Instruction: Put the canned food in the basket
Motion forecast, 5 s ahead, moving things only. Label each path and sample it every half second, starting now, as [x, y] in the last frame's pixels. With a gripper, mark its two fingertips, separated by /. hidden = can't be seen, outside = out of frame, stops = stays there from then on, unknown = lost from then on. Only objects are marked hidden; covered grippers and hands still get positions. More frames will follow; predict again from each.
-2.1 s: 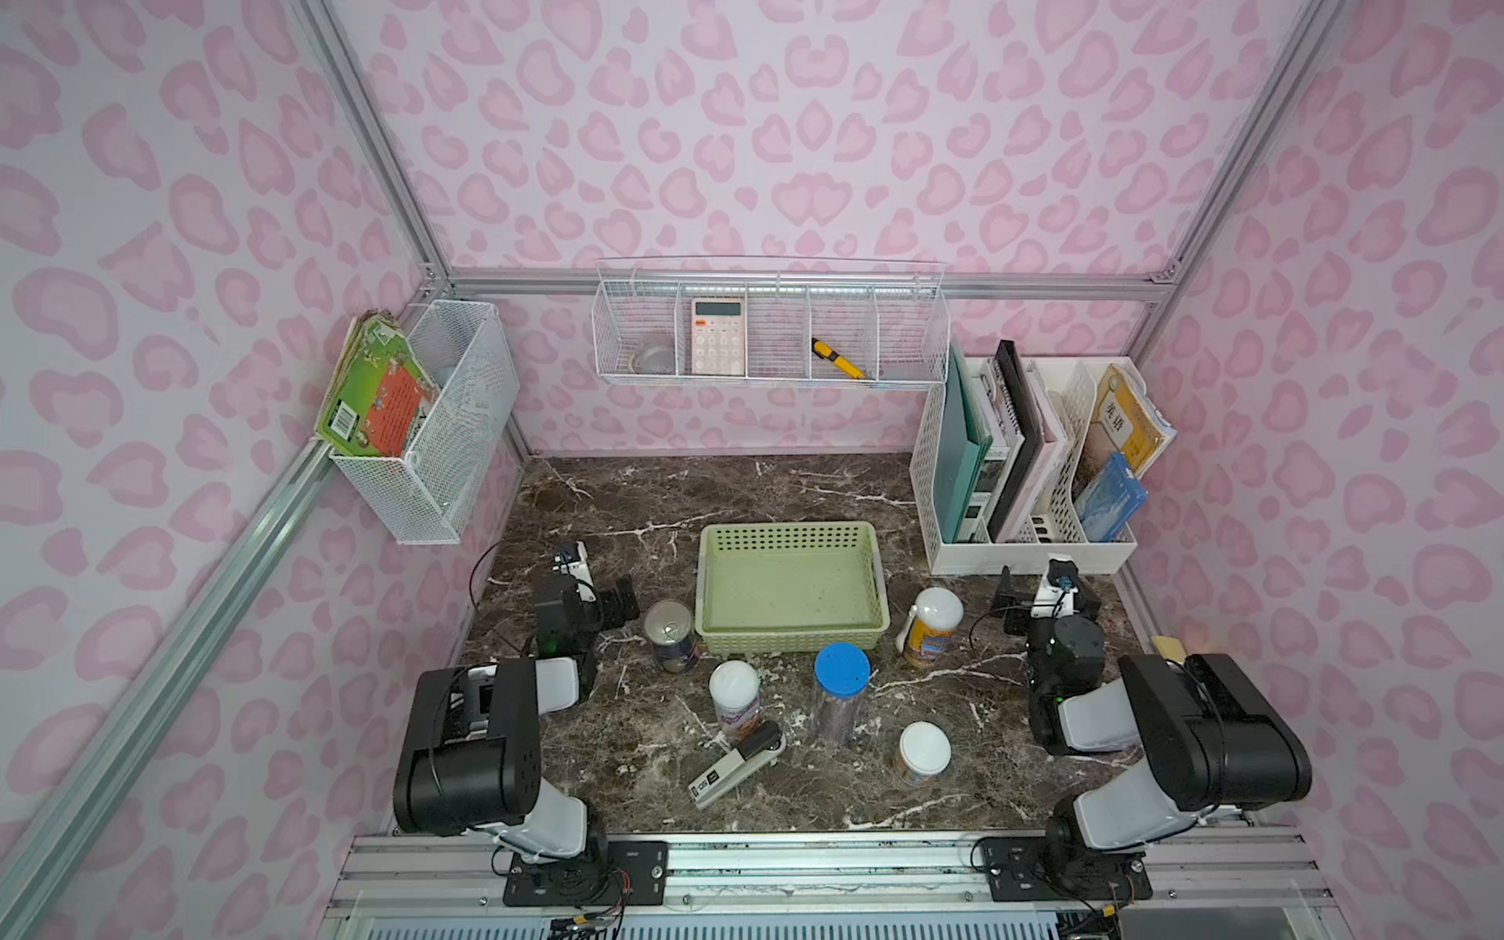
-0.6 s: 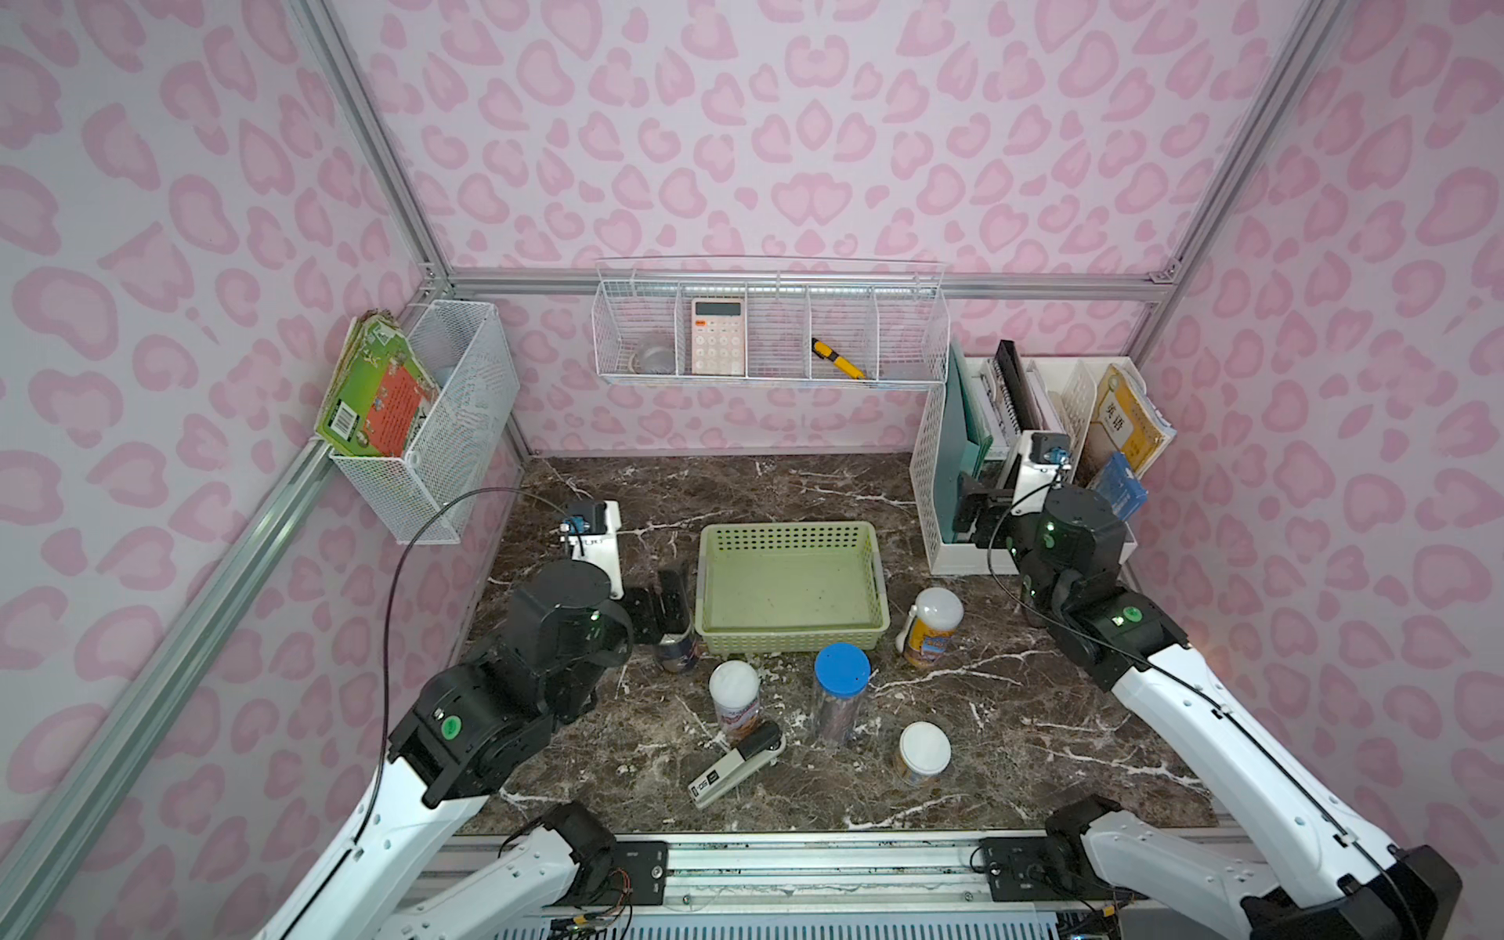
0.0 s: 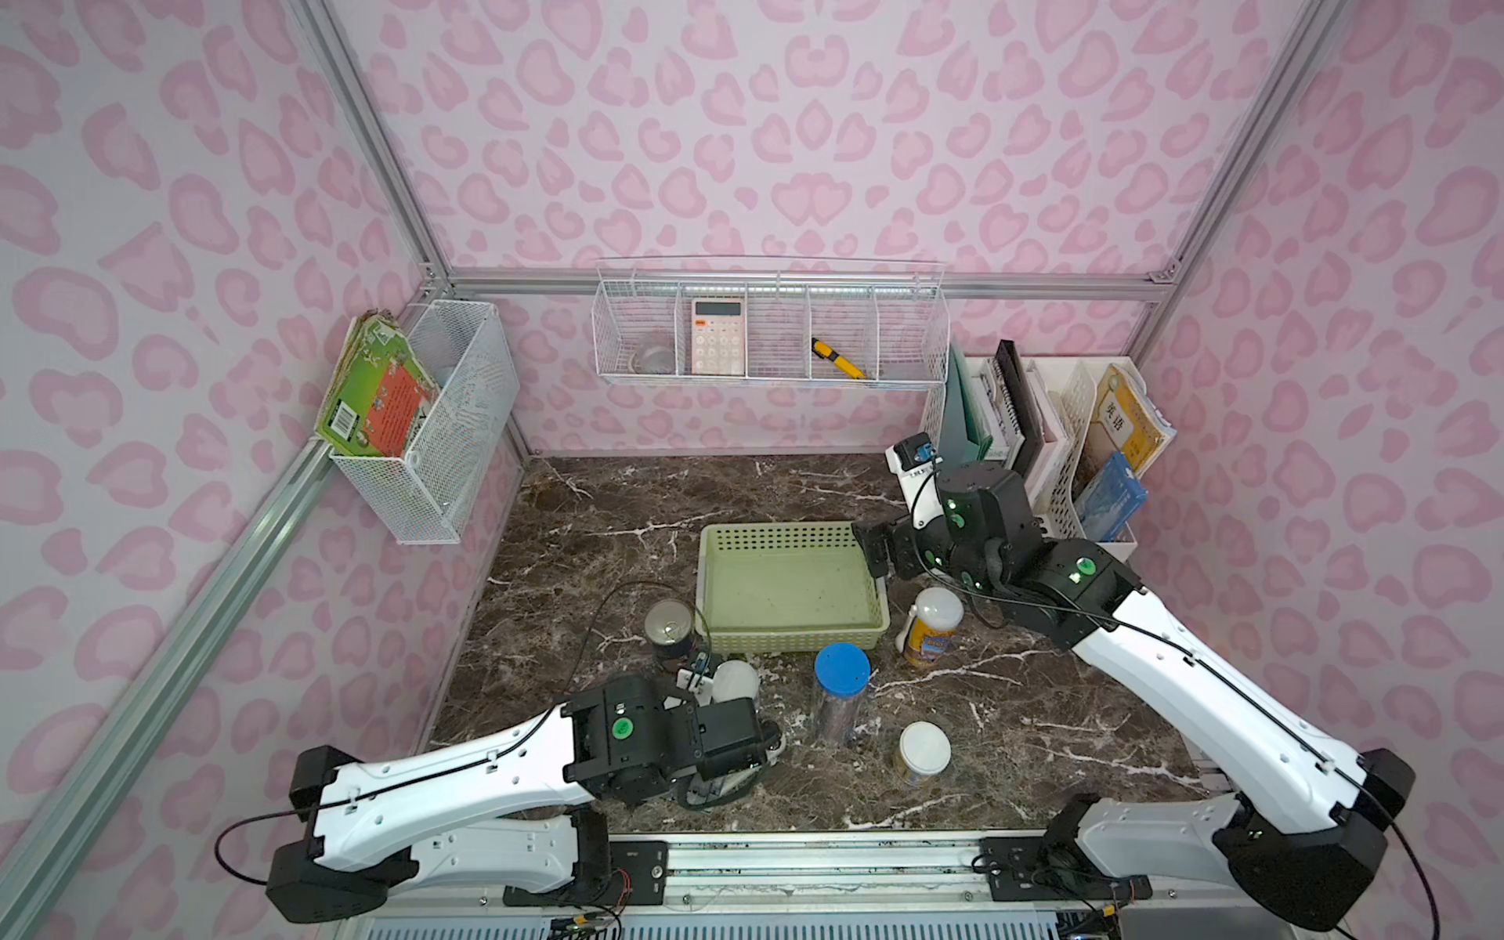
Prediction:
beige and black stapler: [736, 764] hidden [736, 764] [736, 764] [743, 775] [752, 795] [739, 823] [700, 861] [663, 841] [604, 750] [578, 613]
clear pencil tube with blue lid: [839, 693] [839, 693] [839, 693] [839, 693] [839, 693] [839, 693] [839, 693] [838, 690] [838, 656] [866, 566] [987, 491]
robot's left gripper: [652, 750]/[710, 772] [684, 771]/[746, 782] [714, 741]/[768, 746] [730, 734]/[775, 738] [737, 735]/[779, 738] [752, 737]/[771, 738] [742, 762]/[762, 765] [704, 795]/[726, 797] [674, 777]/[697, 779] [595, 669]/[621, 667] [554, 556]/[577, 547]
robot's right gripper: [854, 526]/[919, 499] [825, 537]/[885, 505] [805, 570]/[860, 527] [799, 642]/[844, 589] [800, 678]/[843, 622] [800, 698]/[843, 641] [815, 698]/[861, 642] [828, 691]/[854, 658] [827, 664]/[860, 627] [864, 549]/[910, 522] [989, 496]/[1046, 486]

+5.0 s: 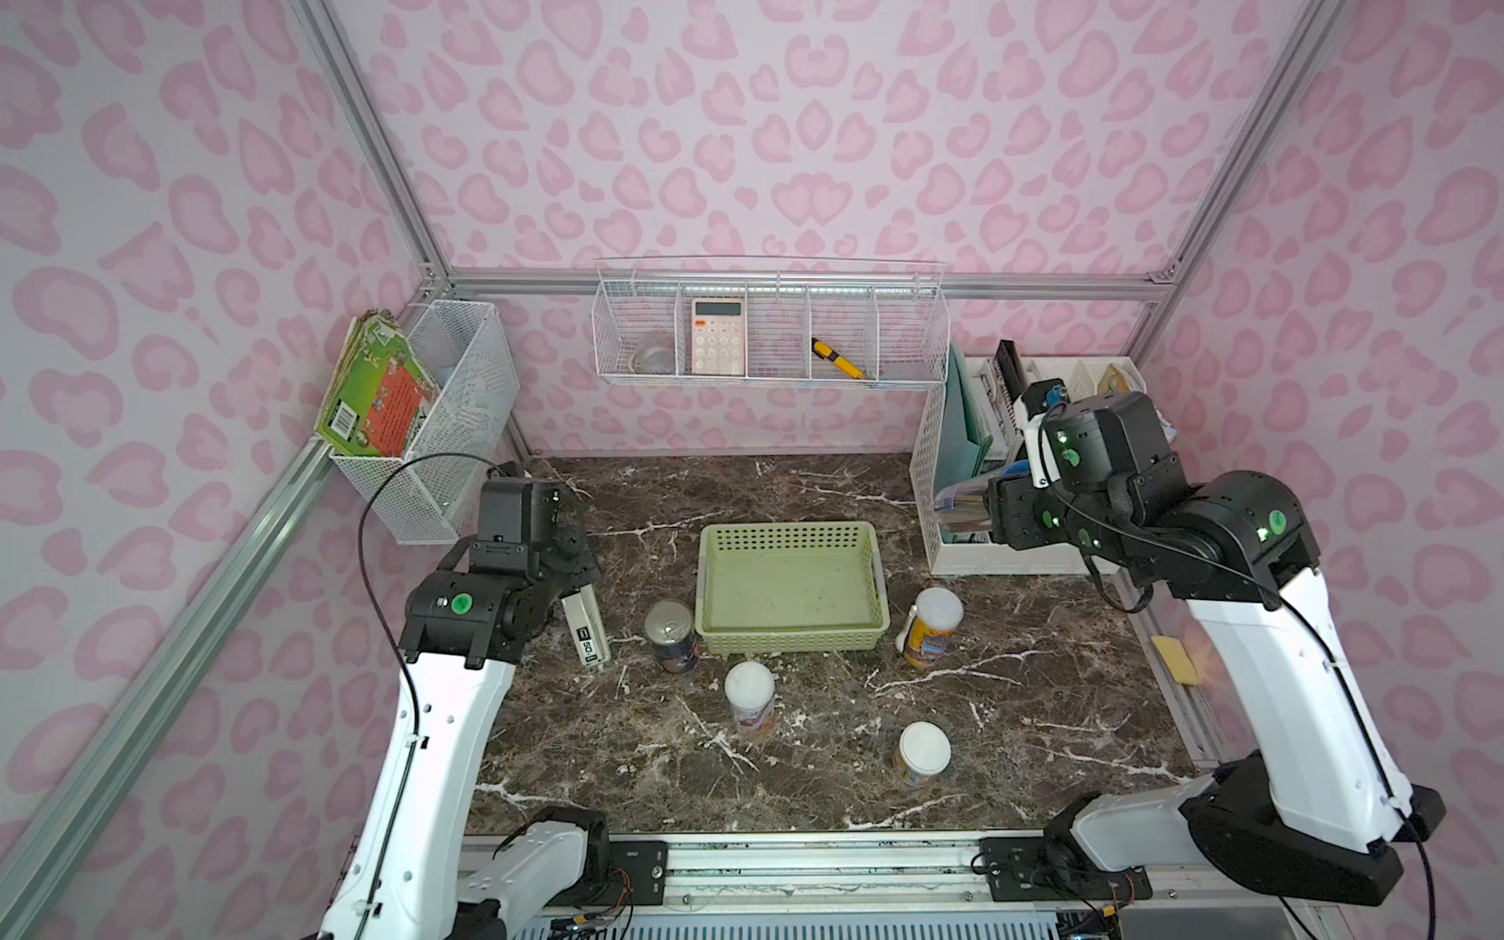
clear pencil tube with blue lid: [987, 491] [1058, 557] [1052, 592] stops
robot's left gripper: [554, 556]/[577, 547] [525, 563]/[545, 553] [533, 580]/[550, 570] [551, 608]/[567, 598] [559, 616]/[574, 606] [520, 577]/[560, 550] [578, 572]/[632, 556] [606, 658]/[669, 639] [617, 674]/[676, 648] [629, 662]/[685, 638] [646, 640]/[702, 619]
robot's right gripper: [989, 496]/[1046, 486] [1034, 539]/[1087, 538] [1040, 566]/[1087, 569] [1036, 551]/[1082, 554] [1017, 567]/[1084, 571] [1040, 511]/[1114, 517] [912, 527]/[976, 507] [905, 601]/[967, 586] [910, 622]/[970, 611] stops

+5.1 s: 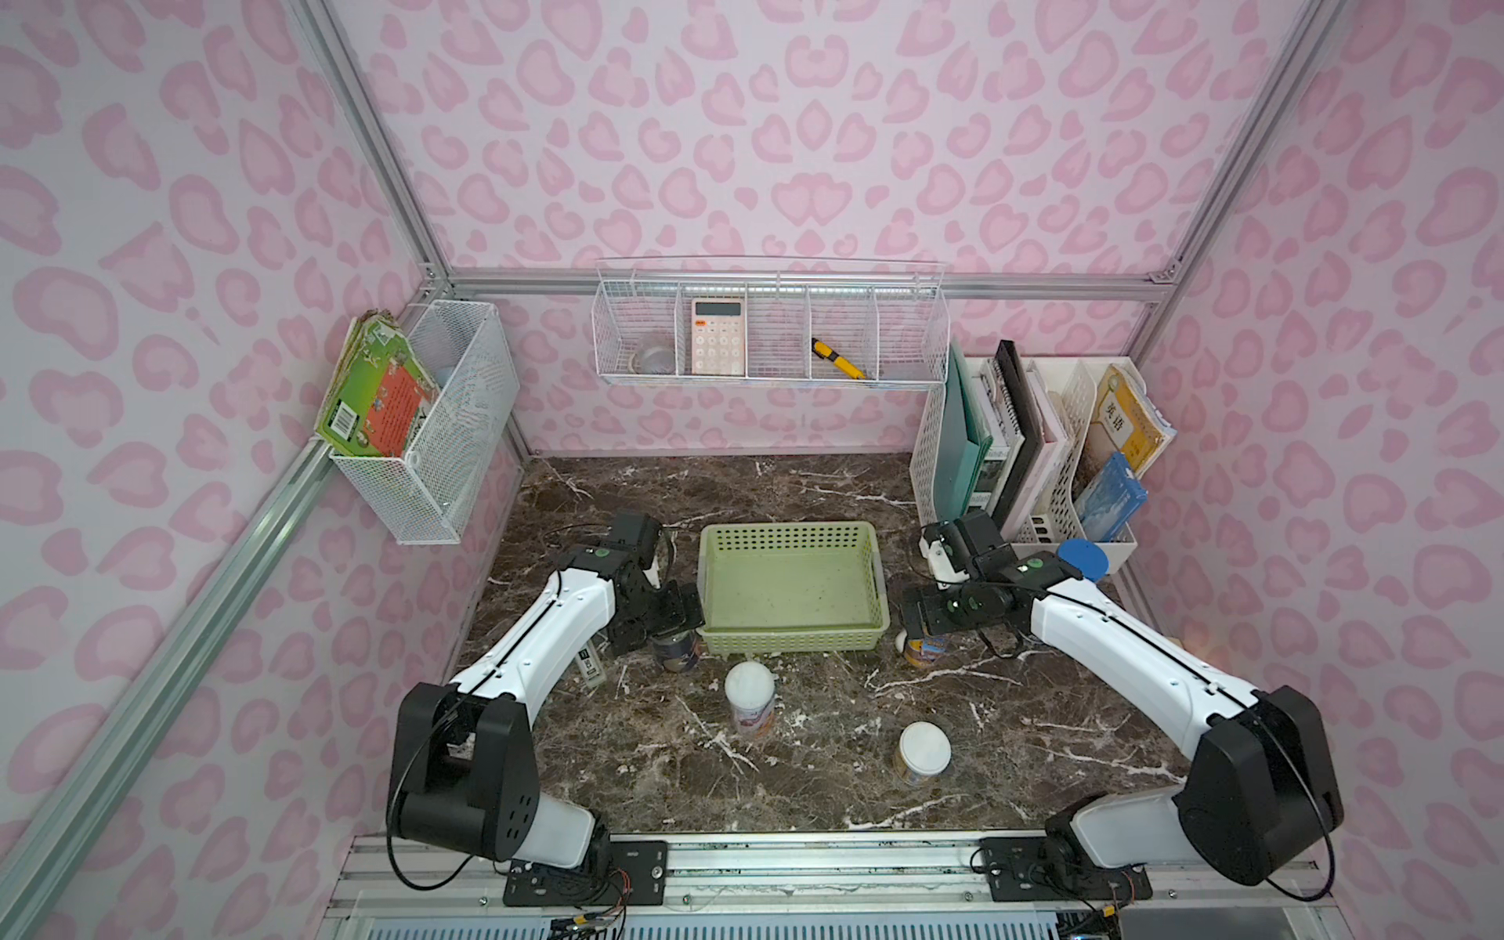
dark can with grey lid: [670, 634] [670, 634] [668, 634] [658, 620] [646, 562] [714, 531] [729, 542] [732, 556] stops
tall yellow can with white lid: [931, 625] [931, 625] [931, 622] [925, 599] [895, 550] [862, 566] [846, 573] [847, 587] stops
robot's left gripper: [647, 642]/[702, 623] [651, 645]/[694, 631] [646, 645]/[691, 634] [636, 632]/[683, 622] [629, 575]/[679, 567] [688, 531]/[733, 525] [709, 542]/[751, 536] [711, 555]/[753, 550] stops
robot's right gripper: [902, 619]/[960, 608] [904, 623]/[955, 614] [911, 622]/[956, 614] [913, 586]/[960, 575] [879, 542]/[925, 524] [846, 557]/[889, 536] [824, 557]/[864, 535] [832, 579]/[869, 557] [832, 593]/[868, 571] [828, 582]/[868, 557] [825, 576]/[868, 550]

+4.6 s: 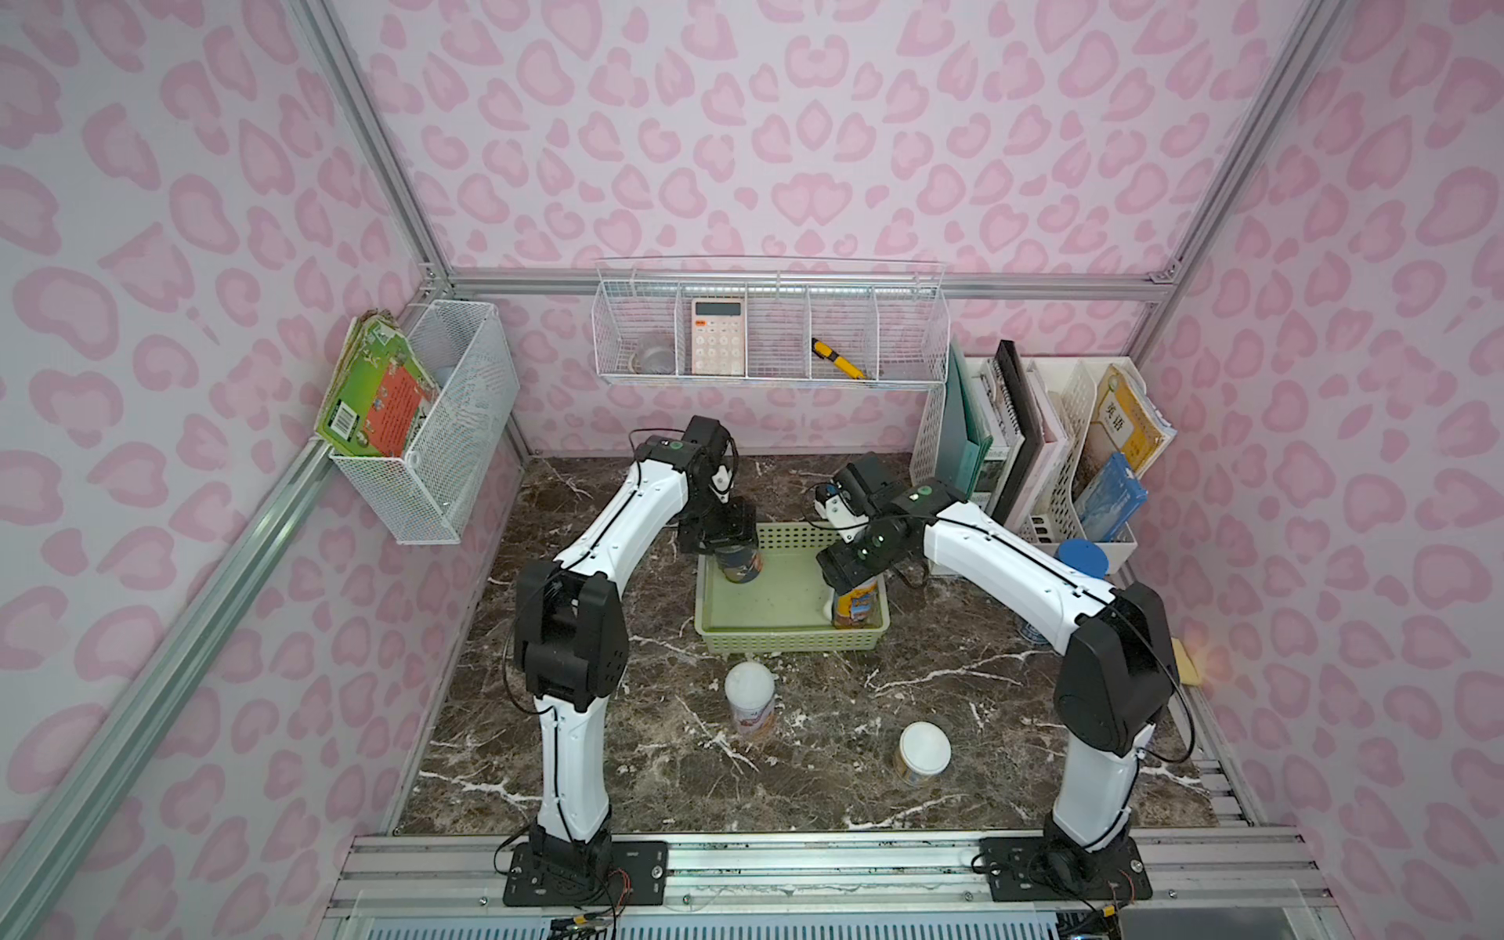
pink can with white lid: [750, 696] [750, 696] [750, 696] [750, 696] [750, 696] [750, 696] [750, 696] [747, 696] [745, 697] [749, 683] [744, 633]
robot's left gripper: [715, 550]/[756, 544] [715, 558]/[756, 552] [713, 547]/[766, 538] [703, 555]/[765, 560] [706, 640]/[768, 656] [720, 664]/[781, 682] [721, 691]/[776, 709] [728, 696]/[771, 709] [727, 700]/[770, 713] [730, 693]/[772, 706] [721, 626]/[766, 637]
robot's right gripper: [826, 580]/[867, 555] [825, 575]/[869, 548] [829, 568]/[875, 541] [879, 572]/[935, 546] [894, 695]/[948, 666] [901, 746]/[954, 720] [891, 766]/[943, 739] [886, 754]/[939, 727] [896, 769]/[949, 740] [899, 757]/[937, 737] [884, 626]/[927, 606]

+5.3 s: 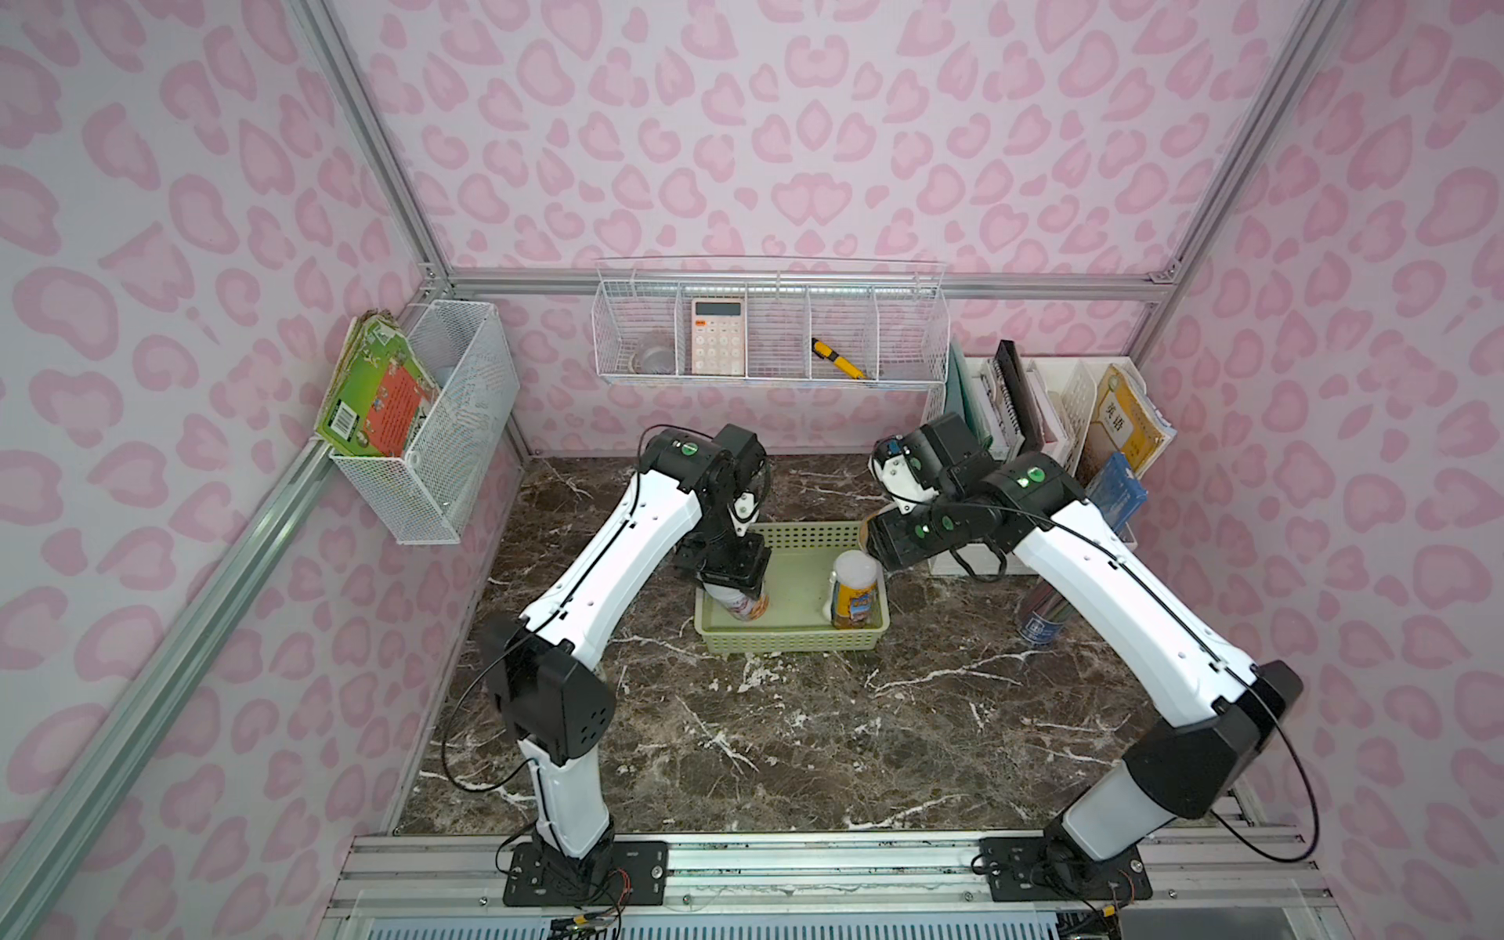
short can with white lid: hidden [862, 498] hidden hidden hidden hidden hidden [844, 555] stops
robot's left gripper: [713, 588]/[758, 596] [704, 585]/[746, 593] [703, 607]/[744, 615] [713, 612]/[753, 619] [717, 611]/[757, 618] [717, 614]/[757, 620] [721, 615]/[761, 622] [714, 610]/[773, 620] [664, 552]/[734, 562] [583, 563]/[652, 555] [551, 581]/[613, 566]
robot's right gripper: [871, 546]/[912, 530] [854, 507]/[888, 497] [842, 535]/[875, 524] [838, 548]/[870, 536] [828, 561]/[859, 548] [829, 561]/[863, 545] [826, 549]/[867, 530] [822, 534]/[865, 516] [840, 488]/[896, 463] [957, 551]/[1029, 547] [1025, 581]/[1097, 596]

